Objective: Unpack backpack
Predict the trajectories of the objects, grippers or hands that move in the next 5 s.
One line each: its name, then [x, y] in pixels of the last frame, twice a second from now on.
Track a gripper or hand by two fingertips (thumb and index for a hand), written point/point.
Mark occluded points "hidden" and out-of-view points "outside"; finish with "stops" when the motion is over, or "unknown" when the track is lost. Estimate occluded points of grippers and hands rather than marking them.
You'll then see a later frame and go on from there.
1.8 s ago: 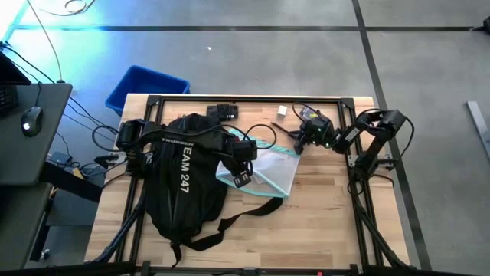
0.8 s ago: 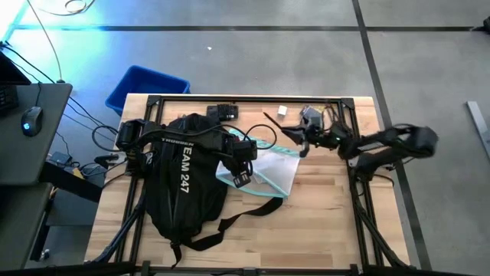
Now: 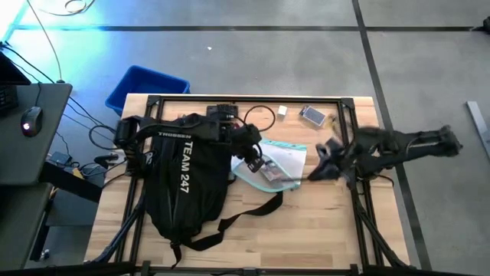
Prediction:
black pen: [294, 179] [273, 173] hidden hidden hidden hidden hidden hidden hidden hidden hidden
blue playing card box: [312, 116] [312, 116] [312, 116] [312, 116] [312, 116] [312, 116] [312, 116] [312, 116] [311, 117] [306, 120] [292, 136]
white mesh pouch with teal trim: [269, 163] [267, 163] [262, 160] [260, 158] [260, 158] [260, 158] [260, 158] [261, 157] [262, 157] stops
robot's left gripper: [258, 156]/[258, 156] [260, 154]/[260, 154] [254, 159]/[254, 159] [250, 159]/[250, 159] [247, 158]/[247, 158] [247, 158]/[247, 158] [250, 157]/[250, 157] [250, 155]/[250, 155] [250, 153]/[250, 153] [253, 152]/[253, 152] [268, 145]/[268, 145]
robot's right gripper: [309, 179]/[309, 179] [284, 179]/[284, 179] [259, 156]/[260, 155] [255, 166]/[258, 159] [290, 137]/[292, 131] [306, 125]/[313, 119] [307, 120]/[315, 109] [311, 123]/[318, 112] [312, 131]/[316, 125] [309, 129]/[310, 128] [305, 172]/[305, 170]

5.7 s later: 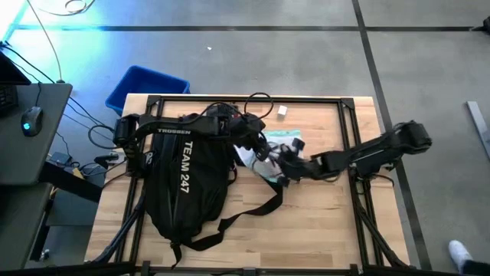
white mesh pouch with teal trim: [267, 153] [263, 150] [260, 148] [261, 148] [258, 145] [258, 144] [260, 149] [260, 150] [260, 150] [260, 152] [261, 154]
robot's left gripper: [269, 145]/[269, 145] [262, 148]/[262, 148] [257, 148]/[257, 148] [252, 149]/[252, 149] [252, 149]/[252, 149] [251, 149]/[251, 149] [251, 152]/[251, 152] [251, 152]/[251, 152] [252, 153]/[252, 153] stops
robot's right gripper: [274, 158]/[275, 156] [265, 152]/[268, 146] [261, 165]/[264, 154] [268, 182]/[268, 173] [262, 160]/[262, 160] [261, 181]/[261, 181] [280, 139]/[280, 139] [283, 106]/[283, 102] [277, 105]/[275, 98] [281, 109]/[279, 102] [281, 110]/[280, 103]

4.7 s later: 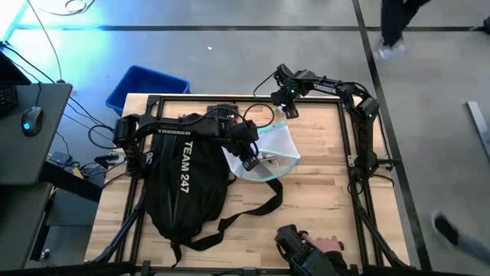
white charger cube: [281, 108] [281, 108] [281, 109] [282, 113] [282, 116] [282, 119] hidden hidden hidden hidden hidden
white mesh pouch with teal trim: [260, 153] [261, 154] [261, 155] [262, 156] [262, 157] [262, 158] [264, 157] [267, 156] [270, 154] [268, 152] [265, 149]
human hand: [305, 248]/[302, 235] [305, 248]/[302, 235] [306, 251]/[303, 239] [310, 261]/[308, 250] [309, 264]/[307, 253] [309, 267]/[306, 255] outside outside outside outside outside
robot's left gripper: [252, 156]/[252, 156] [252, 158]/[252, 158] [252, 159]/[252, 159] [253, 159]/[253, 159] [253, 161]/[253, 161] [253, 162]/[253, 162] [253, 162]/[253, 162] [261, 154]/[261, 154] [267, 153]/[267, 153] [259, 155]/[259, 155] [251, 153]/[251, 153]
robot's right gripper: [281, 110]/[280, 103] [282, 111]/[280, 104] [282, 113]/[281, 106] [284, 121]/[283, 115] [281, 123]/[279, 114] [287, 129]/[284, 119] [285, 127]/[286, 122] [300, 158]/[300, 153] [286, 182]/[289, 178] [261, 152]/[268, 148] [266, 176]/[267, 161]

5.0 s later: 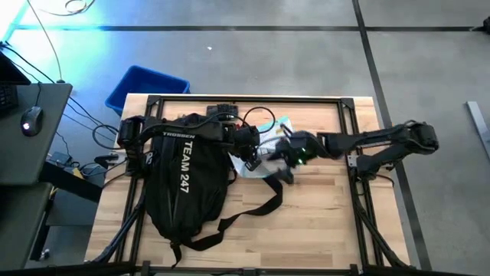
blue playing card box: [268, 154] [269, 154] [270, 155] [272, 155] [275, 155] [276, 165] stops
white mesh pouch with teal trim: [265, 149] [266, 149] [266, 149] [268, 150] [271, 150] [273, 163] stops
robot's left gripper: [251, 153]/[251, 153] [251, 153]/[251, 153] [251, 154]/[251, 154] [252, 151]/[252, 151] [261, 141]/[261, 141] [268, 158]/[268, 158] stops
robot's right gripper: [266, 176]/[267, 161] [302, 163]/[299, 148] [300, 152]/[294, 143] [297, 163]/[295, 160] [295, 171]/[295, 171] [290, 167]/[290, 167] stops

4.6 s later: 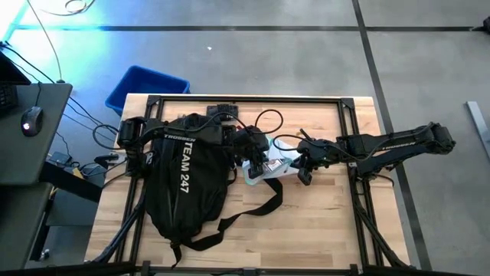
robot's left gripper: [268, 160]/[268, 160] [268, 160]/[268, 160] [268, 160]/[268, 160] [268, 160]/[268, 160] [276, 152]/[276, 152] [272, 153]/[273, 156] [263, 137]/[263, 147] [268, 151]/[267, 156] [282, 175]/[281, 180] [287, 171]/[288, 176] [286, 166]/[287, 167]
robot's right gripper: [290, 164]/[290, 164] [290, 164]/[290, 164] [289, 163]/[289, 163] [289, 163]/[289, 163] [289, 164]/[289, 164] [290, 161]/[290, 161] [295, 164]/[295, 164] [309, 159]/[309, 159] [289, 168]/[289, 168] [286, 166]/[286, 166] [285, 167]/[285, 167]

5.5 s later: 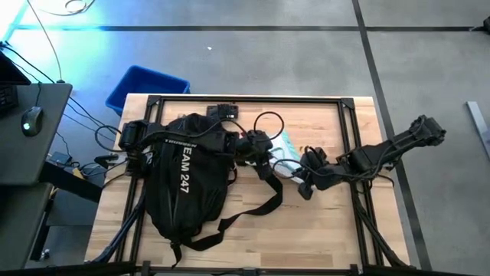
blue playing card box: [276, 155] [278, 154] [281, 156] [283, 159] [283, 160] [283, 160] [283, 160] [283, 160] hidden [289, 162] [289, 162]
white mesh pouch with teal trim: [279, 156] [282, 157] [285, 160] [289, 166] [292, 173] [292, 173] [292, 173] [294, 172] [298, 169] stops
black TEAM 247 backpack: [188, 178] [188, 178] [187, 178] [186, 178] [185, 179] [185, 179] [187, 179] [197, 183] [209, 188] stops
robot's left gripper: [273, 155]/[273, 155] [242, 159]/[242, 159] [229, 160]/[229, 160] [230, 166]/[230, 166] [239, 171]/[239, 171] [221, 172]/[225, 176] [194, 180]/[195, 181] [237, 186]/[237, 186] [203, 192]/[203, 192] [191, 196]/[191, 196] [198, 199]/[198, 199]
robot's right gripper: [293, 173]/[293, 173] [306, 179]/[306, 179] [319, 185]/[319, 185] [321, 189]/[322, 186] [303, 200]/[306, 184] [295, 187]/[301, 174] [270, 160]/[276, 148] [269, 162]/[273, 151] [240, 182]/[244, 170] [214, 181]/[222, 172] [226, 186]/[232, 180]

